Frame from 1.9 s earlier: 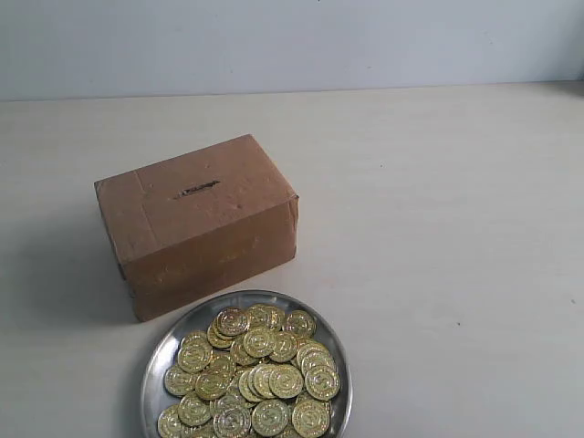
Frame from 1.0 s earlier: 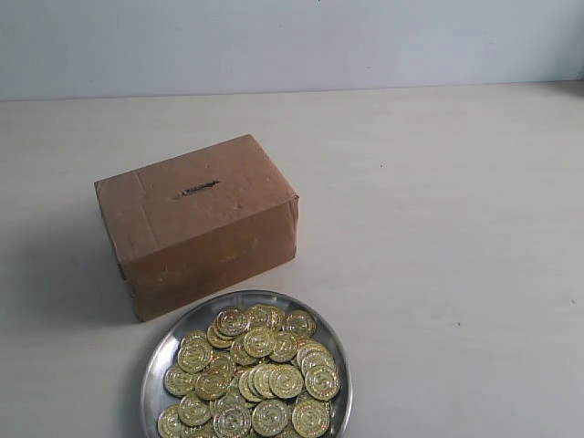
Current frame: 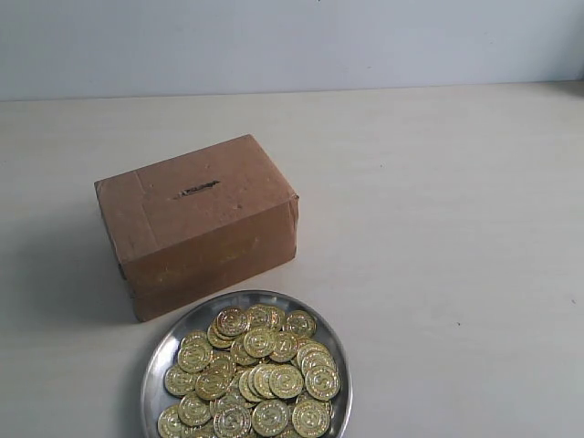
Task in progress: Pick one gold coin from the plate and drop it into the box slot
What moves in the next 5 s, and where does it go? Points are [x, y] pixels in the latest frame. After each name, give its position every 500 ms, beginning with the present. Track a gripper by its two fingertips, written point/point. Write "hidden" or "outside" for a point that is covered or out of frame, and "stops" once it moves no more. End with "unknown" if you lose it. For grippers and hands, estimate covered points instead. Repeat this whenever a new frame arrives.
robot's right gripper: outside outside [352, 175]/[352, 175] [273, 308]/[273, 305] [249, 365]/[254, 315] [244, 360]/[252, 310] [248, 367]/[255, 319] [247, 368]/[255, 320] [248, 362]/[254, 324] [245, 357]/[251, 319] [239, 373]/[246, 330]

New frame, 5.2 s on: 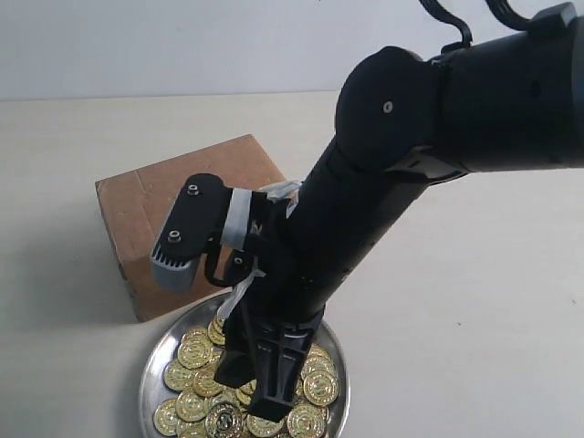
robot's left gripper: outside outside outside [81, 309]/[81, 308] [153, 300]/[166, 254] [193, 329]/[211, 287] [193, 317]/[214, 279] [220, 331]/[243, 295] [232, 314]/[233, 311] [229, 323]/[230, 322] [188, 136]/[189, 135]
robot's right gripper: [225, 381]/[233, 336] [228, 402]/[235, 354] [228, 402]/[234, 354] [227, 400]/[233, 352] [214, 363]/[223, 318] [208, 341]/[219, 298] [207, 337]/[218, 295] [207, 338]/[218, 296] [207, 338]/[218, 296] [212, 337]/[238, 241] [304, 273]/[354, 163]

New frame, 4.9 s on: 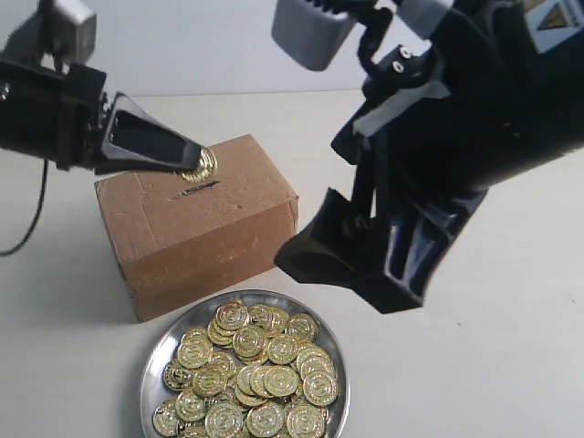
gold coin: [198, 164] [199, 172] [201, 180] [202, 185] hidden hidden hidden hidden hidden hidden hidden
robot's left gripper: [204, 165]/[205, 164] [181, 154]/[181, 155] [203, 180]/[204, 181] [203, 179]/[209, 194] [191, 109]/[200, 126] outside outside outside outside outside outside
robot's right gripper: [285, 264]/[337, 160] [333, 289]/[377, 170] [334, 290]/[378, 171] [334, 291]/[378, 172] [336, 291]/[379, 172] [335, 289]/[379, 170] outside [416, 99]/[530, 19] outside outside outside

